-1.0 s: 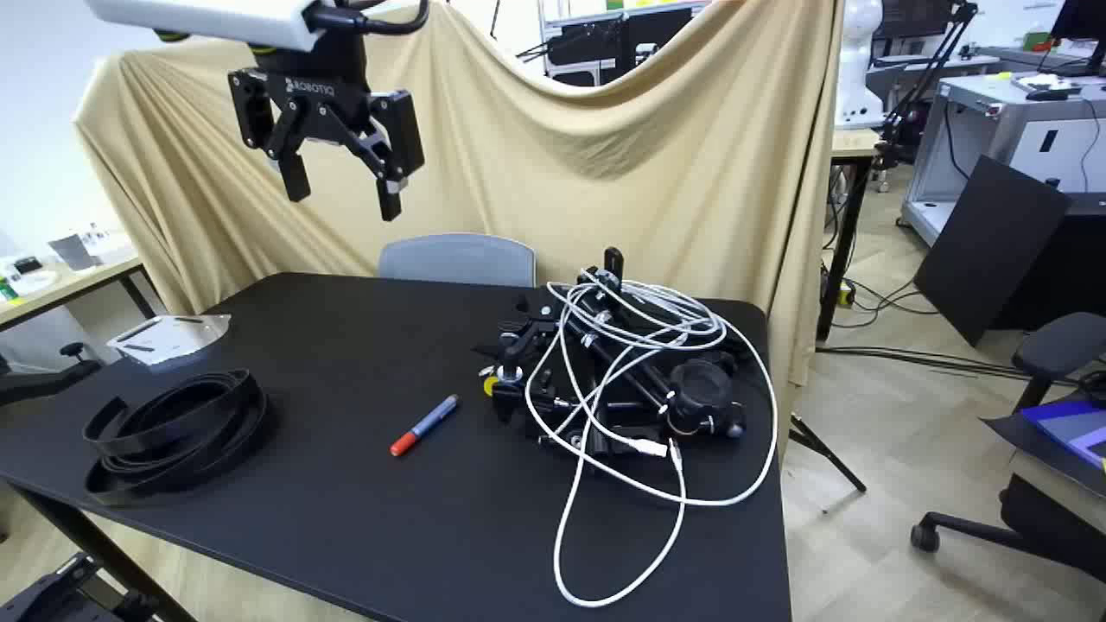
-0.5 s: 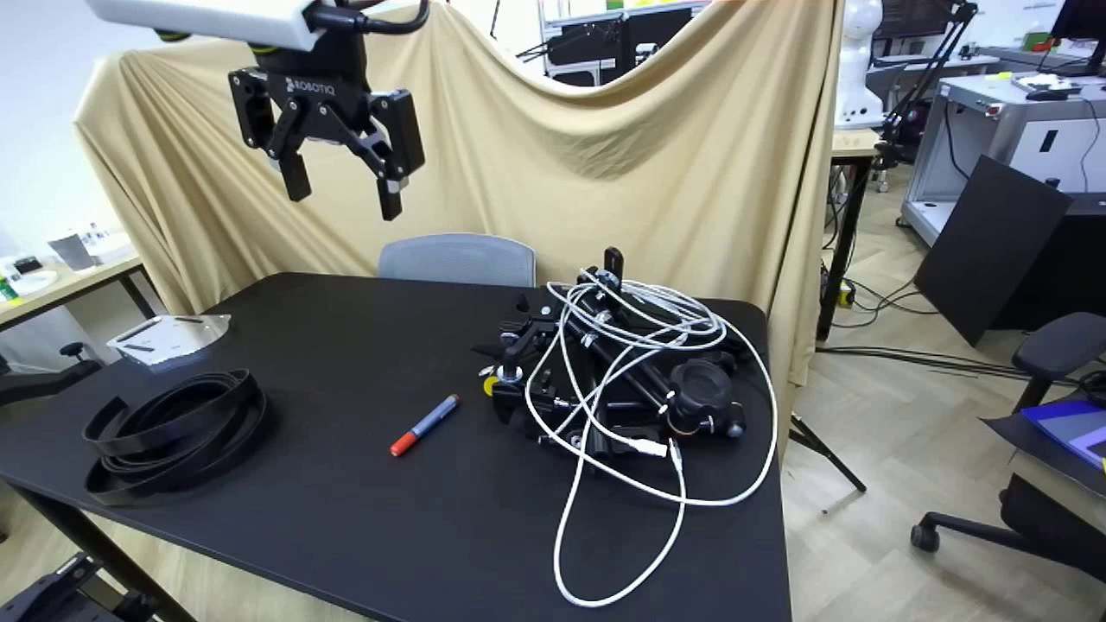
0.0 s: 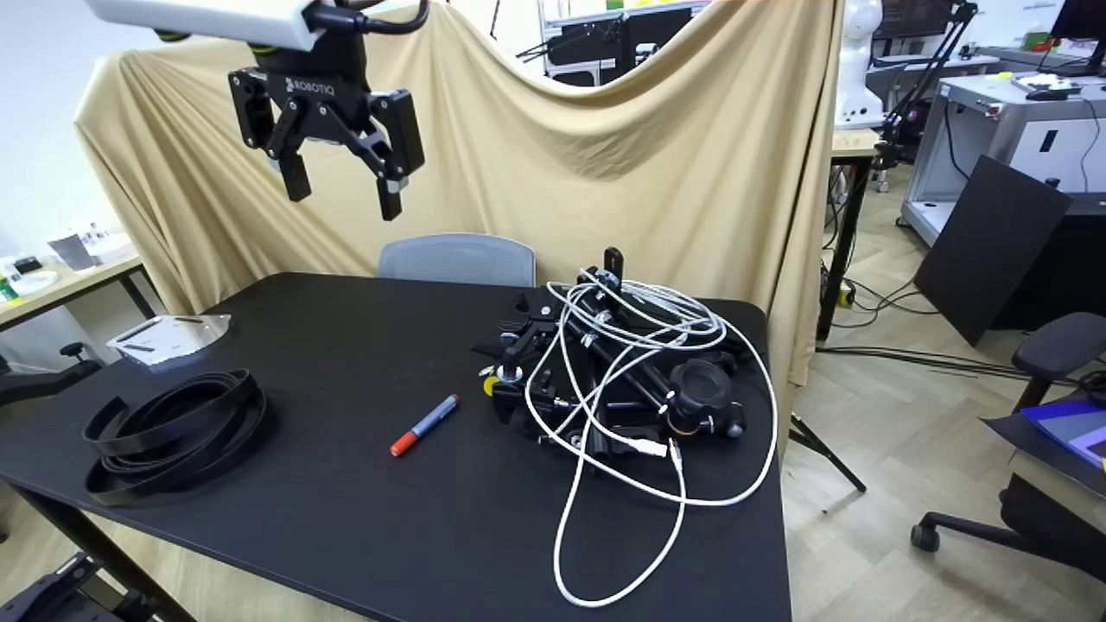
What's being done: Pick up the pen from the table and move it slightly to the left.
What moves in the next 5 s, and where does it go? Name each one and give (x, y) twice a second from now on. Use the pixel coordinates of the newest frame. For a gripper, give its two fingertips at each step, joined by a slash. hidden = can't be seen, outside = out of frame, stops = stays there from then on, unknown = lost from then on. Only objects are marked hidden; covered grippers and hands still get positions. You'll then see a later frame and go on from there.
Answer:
blue-grey pen with red cap: (425, 425) (425, 425) (425, 425) (425, 425) (425, 425) (425, 425) (425, 425) (425, 425) (429, 428) (428, 414) (413, 374)
gripper: (392, 216)/(308, 199) (387, 262)/(313, 256) (365, 340)/(311, 333) (359, 407)/(323, 386) (361, 411)/(326, 389) (395, 431)/(357, 411) (422, 446)/(384, 427) (434, 445)/(405, 431) (431, 439)/(422, 435) (432, 428)/(424, 425) (415, 378)/(407, 376)

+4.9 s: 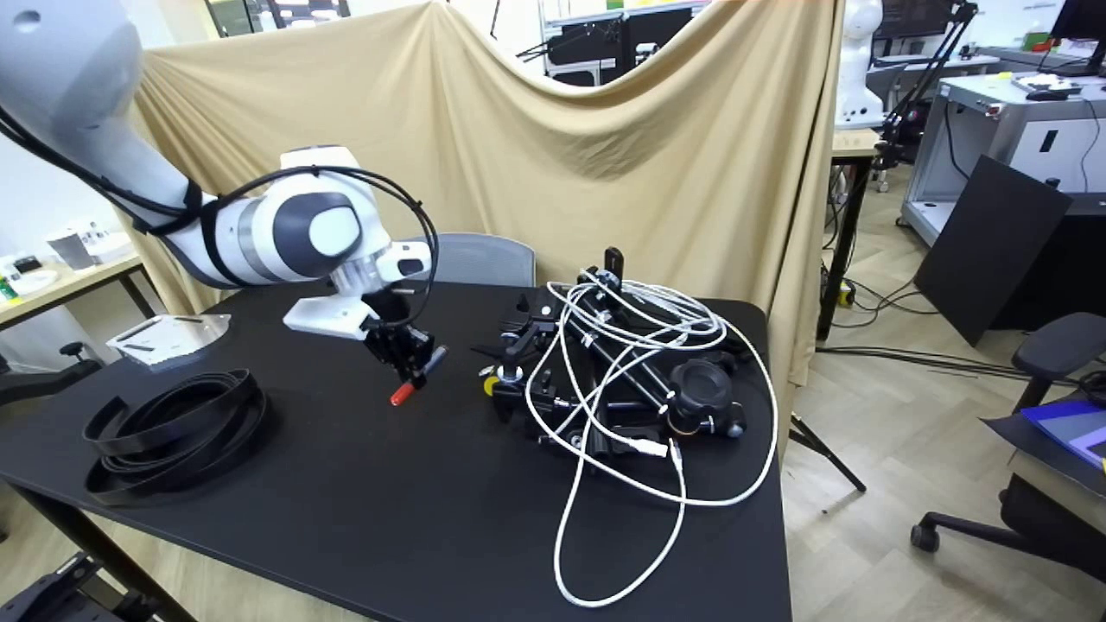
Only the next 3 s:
blue-grey pen with red cap: (418, 375) (380, 371) (342, 366) (323, 374) (326, 386) stops
gripper: (421, 385)/(412, 383) (366, 348)/(356, 348) (336, 358)/(327, 358) (323, 379)/(313, 380) (330, 393)/(321, 393) (347, 390)/(324, 390) (354, 377)/(312, 377)

